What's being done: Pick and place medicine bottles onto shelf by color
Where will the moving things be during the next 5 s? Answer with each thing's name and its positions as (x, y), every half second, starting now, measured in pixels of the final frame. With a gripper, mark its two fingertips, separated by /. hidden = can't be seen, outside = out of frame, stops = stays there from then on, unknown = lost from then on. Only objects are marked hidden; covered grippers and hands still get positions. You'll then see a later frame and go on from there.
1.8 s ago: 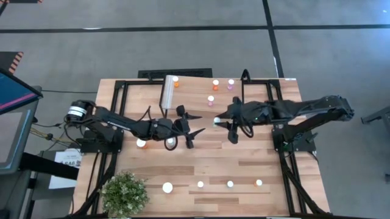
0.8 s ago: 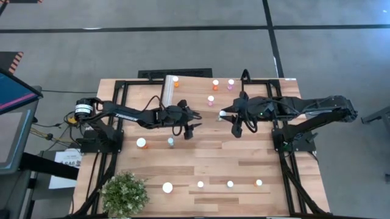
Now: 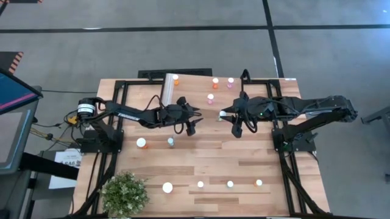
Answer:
green bottle: (222, 116) (222, 116) (222, 116) (222, 116) (223, 113) (226, 106) (229, 92) (226, 89) stops
robot's left gripper: (199, 109)/(202, 117) (198, 105)/(202, 113) (198, 102)/(202, 110) (201, 100)/(205, 108) (203, 100)/(207, 108) (202, 102)/(206, 110) (198, 105)/(202, 115) (180, 106)/(184, 117) stops
robot's right gripper: (220, 117)/(222, 112) (220, 117)/(222, 112) (220, 117)/(222, 112) (220, 117)/(222, 112) (220, 117)/(222, 112) (224, 109)/(226, 104) (227, 91)/(230, 87) (223, 90)/(227, 86) stops

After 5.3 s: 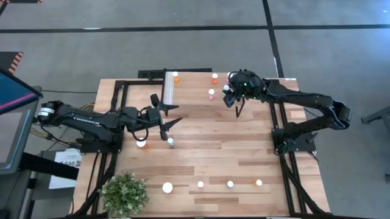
robot's left gripper: (179, 107)/(182, 118) (180, 109)/(183, 119) (180, 111)/(183, 121) (176, 115)/(177, 125) (159, 128)/(160, 137) (138, 130)/(142, 139) (138, 131)/(142, 142) (138, 134)/(142, 145) (138, 134)/(142, 145) (142, 127)/(145, 138) (145, 125)/(142, 136)
robot's right gripper: (222, 91)/(227, 86) (226, 89)/(231, 84) (234, 115)/(238, 108) (233, 158)/(234, 148) (233, 154)/(234, 147) (230, 150)/(230, 143) stops

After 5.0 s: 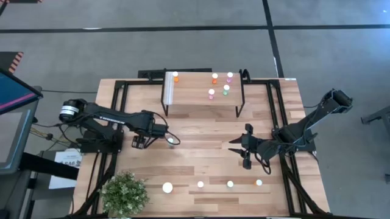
large orange bottle: hidden hidden hidden hidden hidden (168, 112) (173, 95) (174, 87) stops
robot's left gripper: (145, 125)/(142, 136) (148, 126)/(139, 131) (152, 129)/(144, 134) (151, 129)/(145, 133) (159, 132)/(155, 139) (170, 105)/(170, 115) (176, 86)/(178, 92) (173, 82)/(176, 87) stops

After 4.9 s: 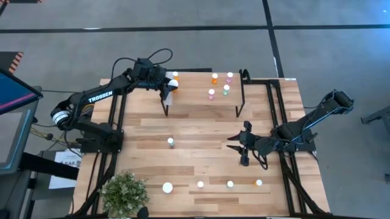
teal bottle: (171, 142) (171, 142) (171, 142) (171, 142) (171, 142) (171, 142) (171, 142) (171, 142) (172, 140) (178, 121) (186, 93)
robot's left gripper: (174, 82)/(176, 87) (174, 82)/(177, 88) (173, 78)/(176, 85) (164, 73)/(167, 81) (162, 113)/(163, 123) (167, 134)/(167, 145) (171, 135)/(171, 147) (173, 137)/(173, 145) (177, 138)/(177, 142) (186, 123)/(186, 127) (183, 79)/(184, 84)

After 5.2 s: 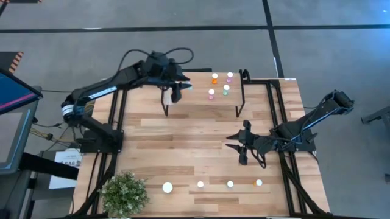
teal bottle: (189, 85) (190, 74) hidden hidden hidden (189, 80) stops
robot's left gripper: (189, 80)/(190, 84) (192, 72)/(194, 75) (192, 73)/(193, 77) (192, 76)/(193, 79) (190, 75)/(192, 80) (189, 71)/(192, 79) (184, 61)/(188, 70) (173, 72)/(176, 82) (174, 105)/(173, 117) (178, 116)/(177, 129) (179, 118)/(178, 130)
robot's right gripper: (225, 144)/(226, 138) (226, 146)/(227, 139) (226, 146)/(227, 139) (226, 146)/(227, 139) (226, 146)/(227, 139) (226, 146)/(227, 139) (226, 146)/(227, 139) (226, 146)/(227, 140) (228, 158)/(228, 151) (234, 172)/(232, 165) (215, 182)/(214, 174)

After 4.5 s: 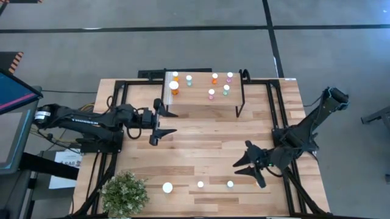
purple bottle: (200, 184) (200, 184) (200, 184) (200, 184) (200, 184) (200, 183) (200, 181) (199, 163) (200, 116) (204, 90) (205, 82)
robot's right gripper: (234, 172)/(232, 165) (215, 182)/(214, 174) (201, 193)/(200, 181) (201, 186)/(201, 175) (202, 188)/(201, 177) (201, 188)/(200, 177) (200, 184)/(200, 180) (200, 170)/(199, 165) (199, 113)/(200, 107) (205, 82)/(208, 78) (201, 78)/(204, 73)

